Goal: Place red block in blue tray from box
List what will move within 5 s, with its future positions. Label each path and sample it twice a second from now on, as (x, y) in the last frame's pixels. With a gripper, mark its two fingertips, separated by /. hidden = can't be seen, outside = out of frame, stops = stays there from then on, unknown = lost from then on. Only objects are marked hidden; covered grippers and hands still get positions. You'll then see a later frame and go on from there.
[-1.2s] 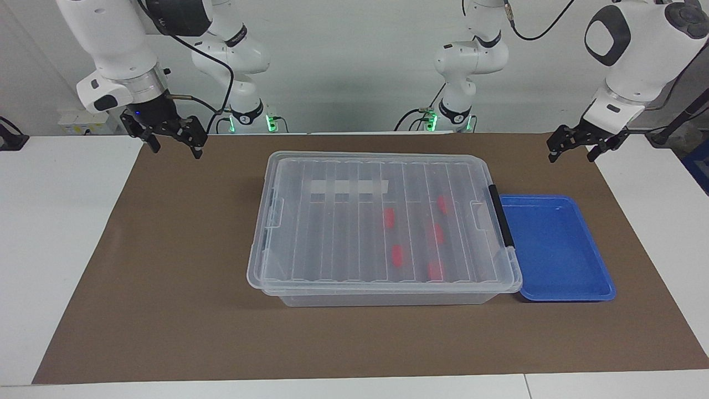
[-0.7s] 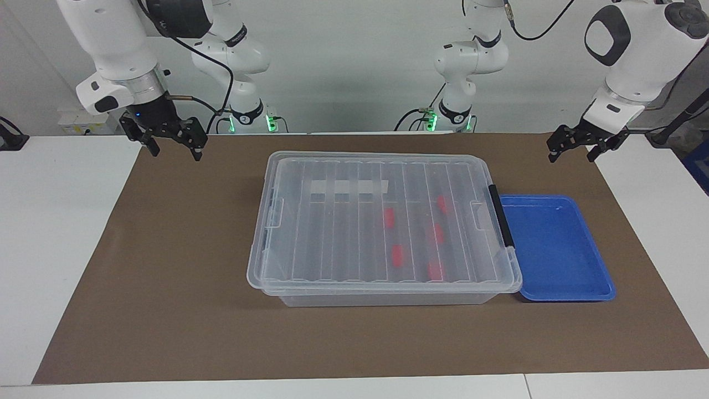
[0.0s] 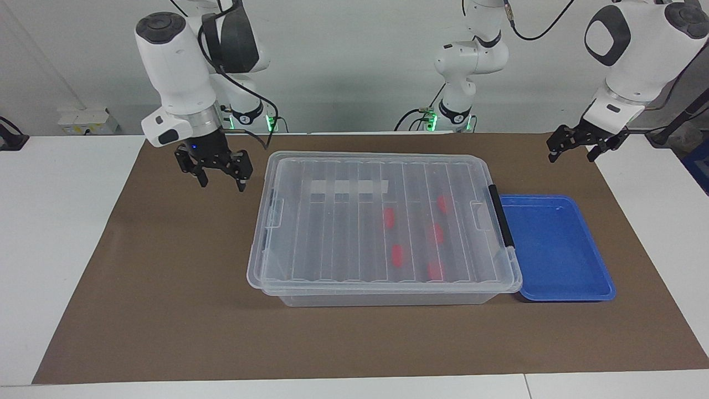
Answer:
clear plastic box lid: (381, 218) (381, 218) (366, 218) (342, 217) (306, 217) (290, 217) stops
red block: (435, 234) (435, 234) (435, 234) (435, 234) (435, 234) (435, 234) (435, 234) (435, 234) (435, 233) (436, 231) (462, 200)
robot's left gripper: (554, 159)/(590, 158) (554, 159)/(590, 158) (554, 159)/(590, 158) (554, 159)/(590, 158) (548, 159)/(585, 158) (478, 171)/(508, 165) (432, 218)/(461, 209) (424, 242)/(451, 233) (422, 237)/(447, 229) (428, 232)/(438, 229) (452, 203)/(462, 198)
robot's right gripper: (207, 185)/(242, 189) (242, 201)/(274, 205) (235, 196)/(264, 199) (205, 199)/(236, 200) (159, 201)/(193, 199) (148, 201)/(182, 198) (141, 200)/(177, 197) (125, 179)/(165, 178) (164, 157)/(203, 162) (159, 146)/(199, 152) (153, 149)/(190, 156)

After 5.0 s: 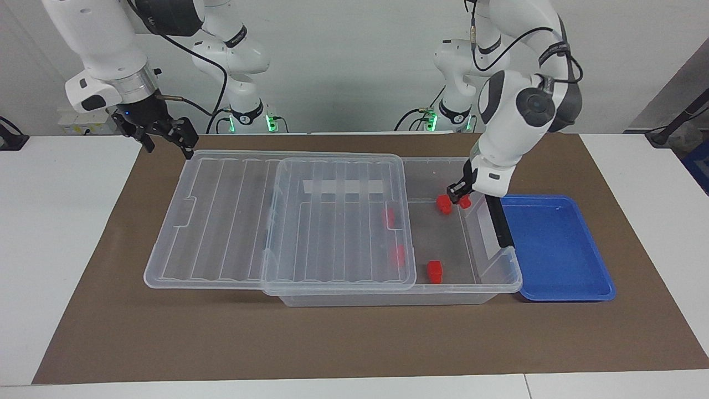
clear plastic box lid: (287, 217) (287, 217) (287, 217) (287, 217) (304, 217) (327, 217) (361, 218) (379, 218) stops
red block: (463, 199) (510, 181) (545, 194) (563, 210) (558, 223) (550, 234) stops
robot's left gripper: (454, 201)/(463, 196) (500, 178)/(510, 174) (538, 194)/(549, 192) (555, 210)/(566, 209) (554, 226)/(564, 225) (541, 235)/(551, 234) (540, 236)/(550, 235) (539, 236)/(550, 235) (534, 235)/(561, 232) (550, 209)/(581, 207) (523, 174)/(556, 171)
robot's right gripper: (152, 149)/(190, 156) (146, 178)/(158, 181) (151, 199)/(151, 199) (159, 209)/(159, 209) (173, 210)/(173, 210) (208, 211)/(208, 211) (243, 206)/(244, 206) (260, 204)/(260, 204) (259, 204)/(259, 204) (214, 194)/(234, 194) (159, 167)/(197, 171)

